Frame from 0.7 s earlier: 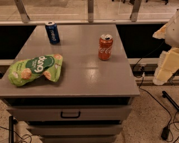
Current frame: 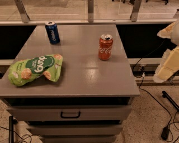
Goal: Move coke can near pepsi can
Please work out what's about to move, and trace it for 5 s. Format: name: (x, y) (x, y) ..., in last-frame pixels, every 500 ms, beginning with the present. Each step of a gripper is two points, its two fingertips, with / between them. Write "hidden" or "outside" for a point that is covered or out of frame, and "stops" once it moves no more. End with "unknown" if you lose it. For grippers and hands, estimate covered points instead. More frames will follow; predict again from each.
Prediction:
robot gripper: (157, 80)/(158, 34) (161, 84)/(174, 43) (159, 81)/(178, 46) (153, 76)/(178, 45) (147, 73)/(175, 45) (147, 72)/(174, 44) (142, 70)/(168, 42) (134, 68)/(161, 41) (126, 66)/(152, 42) (119, 64)/(143, 43) (112, 63)/(134, 42)

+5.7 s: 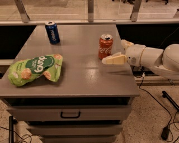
red coke can: (105, 47) (105, 47) (105, 47) (105, 47) (105, 46) (100, 40) (93, 35) (84, 32) (78, 32) (73, 34) (68, 36)
robot gripper: (103, 61)/(123, 42) (100, 59)/(118, 42) (98, 57)/(113, 41) (96, 55)/(108, 42) (96, 51)/(105, 42) (92, 44)/(100, 36) (85, 40)/(92, 32) (77, 36)/(84, 29) (71, 37)/(78, 30) (67, 39)/(73, 31) (62, 40)/(68, 33)

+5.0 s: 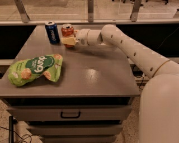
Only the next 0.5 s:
robot gripper: (62, 40)/(68, 33) (58, 40)/(65, 33)

